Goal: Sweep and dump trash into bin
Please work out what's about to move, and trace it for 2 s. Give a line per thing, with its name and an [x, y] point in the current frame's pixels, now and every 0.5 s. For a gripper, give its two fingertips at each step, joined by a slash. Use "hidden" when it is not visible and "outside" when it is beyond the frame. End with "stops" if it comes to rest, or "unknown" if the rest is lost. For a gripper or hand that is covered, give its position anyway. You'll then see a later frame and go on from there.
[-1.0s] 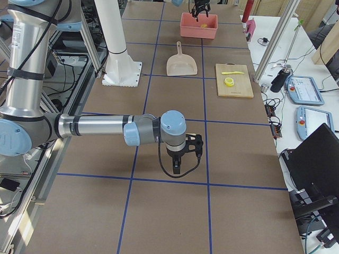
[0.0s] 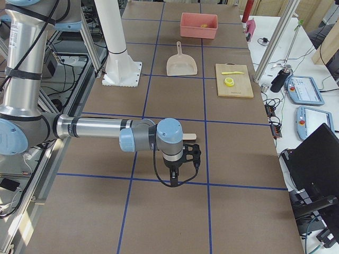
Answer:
robot's right gripper: [175, 164]/[175, 183] [181, 168]/[181, 187] stops

